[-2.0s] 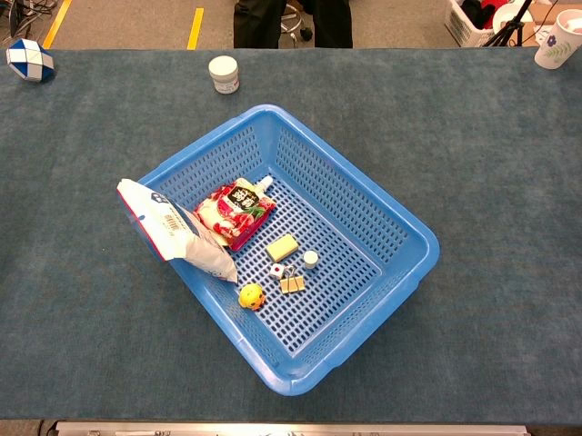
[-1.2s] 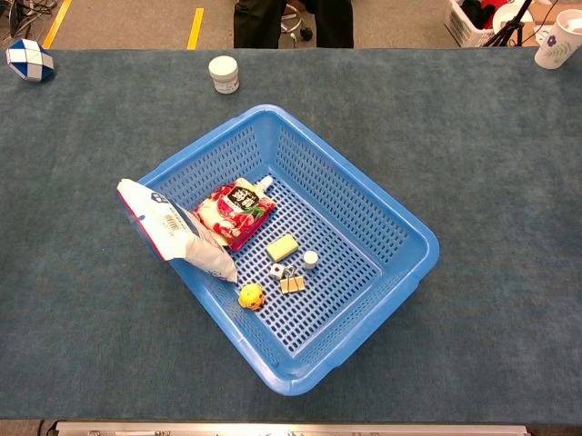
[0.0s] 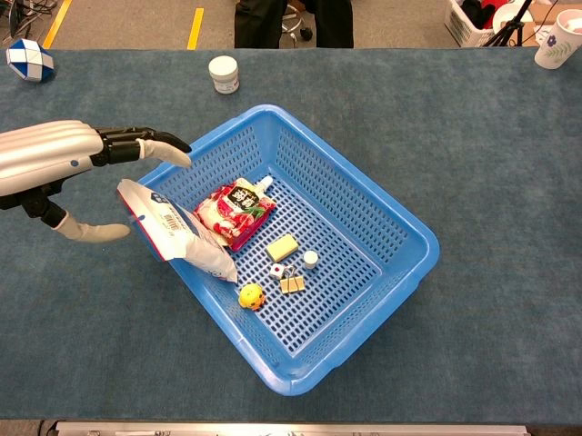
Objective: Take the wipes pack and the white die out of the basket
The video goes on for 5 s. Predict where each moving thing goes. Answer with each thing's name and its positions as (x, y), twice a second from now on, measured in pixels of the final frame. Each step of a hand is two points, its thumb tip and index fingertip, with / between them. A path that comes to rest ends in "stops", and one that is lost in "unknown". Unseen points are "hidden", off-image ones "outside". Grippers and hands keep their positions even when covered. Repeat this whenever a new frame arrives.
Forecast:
white wipes pack: (177, 231) (178, 232) (181, 261) (182, 256) (152, 178) (86, 54) (5, 89) (23, 173) (27, 190) (32, 186) (63, 255)
left robot hand: (127, 230)/(189, 163) (127, 247)/(186, 198) (140, 271)/(184, 243) (145, 263)/(184, 235) (118, 182)/(150, 153) (62, 50)/(77, 36) outside (0, 168)/(2, 80) (0, 168)/(18, 75) outside outside
right robot hand: outside outside outside outside outside outside outside outside (564, 140)/(548, 31) (538, 141)/(513, 34) (536, 147)/(510, 41)

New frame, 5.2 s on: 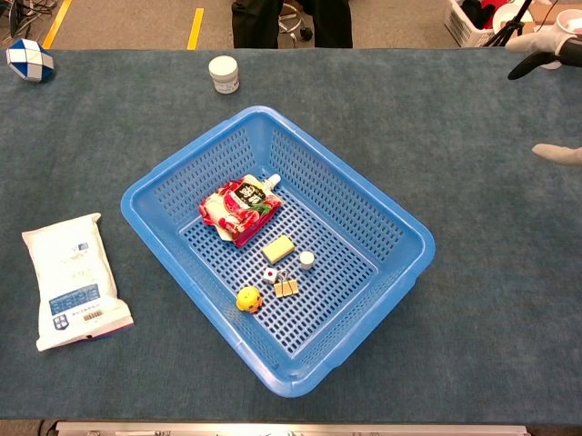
right robot hand: (535, 149)/(508, 45) (458, 167)/(414, 109) (364, 226)/(308, 175) (335, 256)/(293, 223) (319, 277)/(278, 254) (314, 287)/(272, 270) (317, 292)/(275, 277) (313, 285)/(276, 269) (302, 281)/(281, 271) (295, 277)/(284, 272) (295, 281)/(285, 277)

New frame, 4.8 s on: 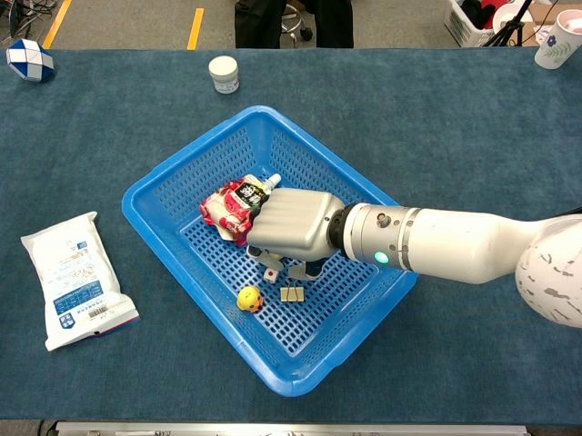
white die: (270, 275) hidden (270, 275) (270, 275) (270, 275) (270, 275) (270, 275) (270, 275) (270, 275) (278, 257) (327, 168)
right robot hand: (291, 272)/(280, 268) (301, 294)/(293, 291) (311, 298)/(301, 294) (316, 298)/(305, 294) (297, 278)/(282, 272) (280, 280)/(259, 272) (286, 277)/(266, 271) (280, 277)/(262, 274) (277, 279)/(262, 274) (285, 261)/(271, 255) (335, 175)/(320, 163)

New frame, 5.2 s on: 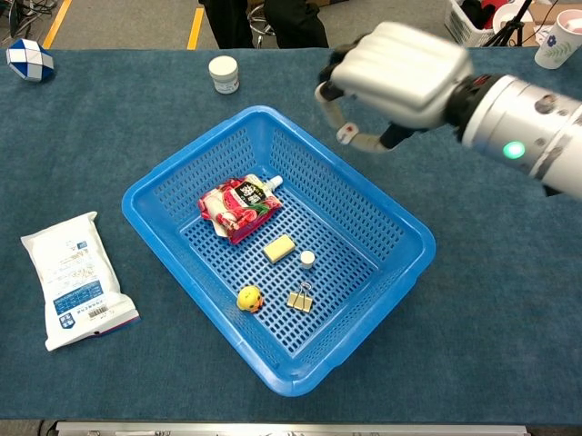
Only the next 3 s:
white die: (346, 133) (432, 133) (395, 182) (396, 176) stops
right robot hand: (355, 140)/(340, 126) (437, 139)/(427, 126) (412, 166)/(370, 122) outside outside outside outside

